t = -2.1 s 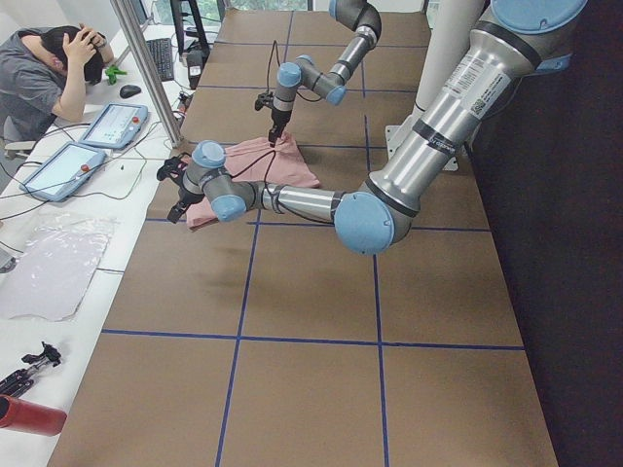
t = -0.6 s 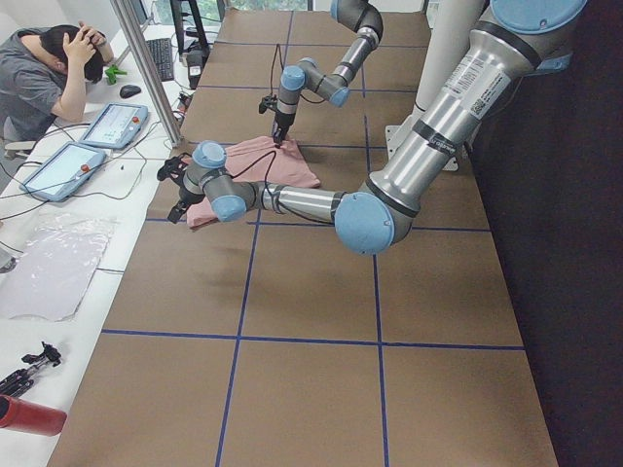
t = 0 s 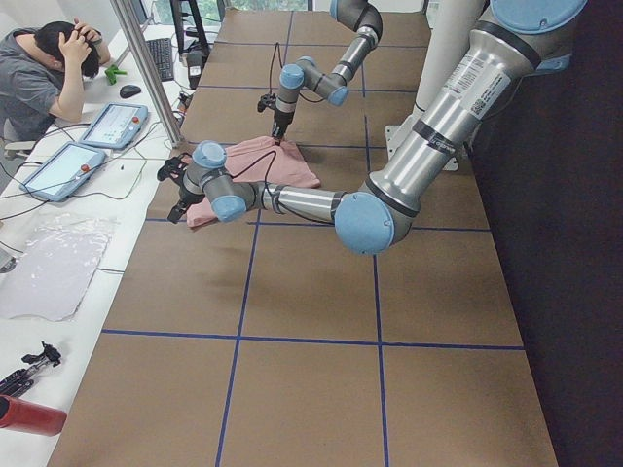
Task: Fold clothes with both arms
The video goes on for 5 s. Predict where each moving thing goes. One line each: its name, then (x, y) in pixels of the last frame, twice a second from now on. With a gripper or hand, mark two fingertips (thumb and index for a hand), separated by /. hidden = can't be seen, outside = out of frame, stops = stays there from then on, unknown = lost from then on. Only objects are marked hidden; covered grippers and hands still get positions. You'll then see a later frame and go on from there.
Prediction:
pink cloth: (252, 176) (264, 168) (277, 160) (289, 151) (290, 151) (290, 151) (290, 151) (290, 151) (290, 151) (290, 151) (296, 149)
robot's left gripper: (175, 221)/(191, 204) (175, 220)/(192, 203) (181, 212)/(196, 195) (217, 187)/(227, 168) (297, 159)/(298, 138) (345, 162)/(342, 150) (354, 175)/(350, 164) (355, 177)/(351, 167) (354, 176)/(352, 170) (353, 173)/(352, 171) (354, 159)/(354, 159)
robot's right gripper: (278, 145)/(278, 144) (280, 135)/(281, 134) (310, 119)/(310, 119) (329, 123)/(329, 123) stops

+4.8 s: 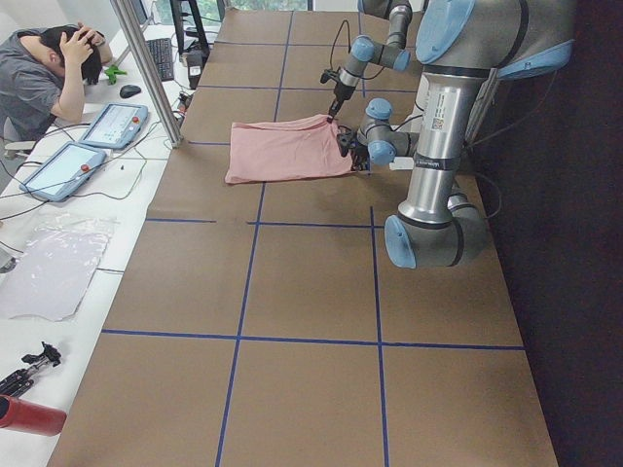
pink cloth: (290, 151) (303, 146) (315, 142) (319, 141) (312, 144) (306, 146) stops
hand on the left: (64, 33)/(84, 27) (65, 33)/(84, 28) (66, 33)/(85, 28) (66, 33)/(85, 28) (66, 33)/(82, 29) (65, 33)/(81, 29) (65, 33)/(80, 30) (65, 32)/(79, 31) (67, 32)/(80, 32) (79, 35)/(91, 35) (91, 37)/(101, 38)
hand on the right: (88, 36)/(78, 23) (88, 36)/(78, 24) (88, 36)/(79, 24) (88, 36)/(78, 24) (87, 35)/(78, 23) (87, 34)/(77, 22) (87, 33)/(78, 21) (87, 31)/(79, 20) (87, 30)/(81, 20) (91, 33)/(89, 23) (94, 35)/(96, 26)
robot's left gripper: (353, 169)/(353, 169) (362, 139)/(362, 138) (368, 110)/(368, 110) (335, 122)/(335, 122) (303, 135)/(303, 135) (258, 155)/(259, 150) (245, 160)/(251, 144) (241, 158)/(253, 141) (210, 183)/(231, 168) (219, 252)/(238, 228) (245, 309)/(260, 278)
robot's right gripper: (329, 123)/(329, 122) (341, 106)/(342, 105) (357, 87)/(358, 87) (343, 95)/(343, 95) (318, 104)/(318, 103) (281, 113)/(284, 106) (269, 105)/(273, 92) (268, 80)/(268, 68) (274, 33)/(272, 22) (294, 19)/(294, 9) (313, 13)/(314, 5)

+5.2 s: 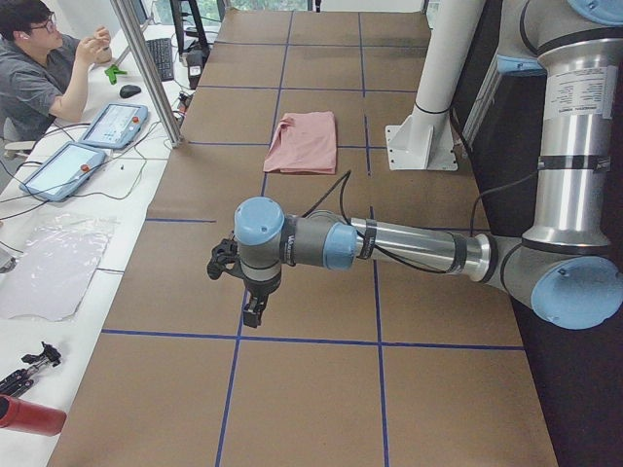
hand on the left: (95, 38)/(105, 39) (92, 38)/(101, 37) (89, 39)/(97, 35) (87, 39)/(96, 35) stops
robot's left gripper: (257, 322)/(272, 290) (267, 335)/(280, 301) (271, 342)/(284, 308) (284, 353)/(295, 318) (281, 350)/(293, 315) (279, 347)/(291, 313) (277, 346)/(289, 311) stops

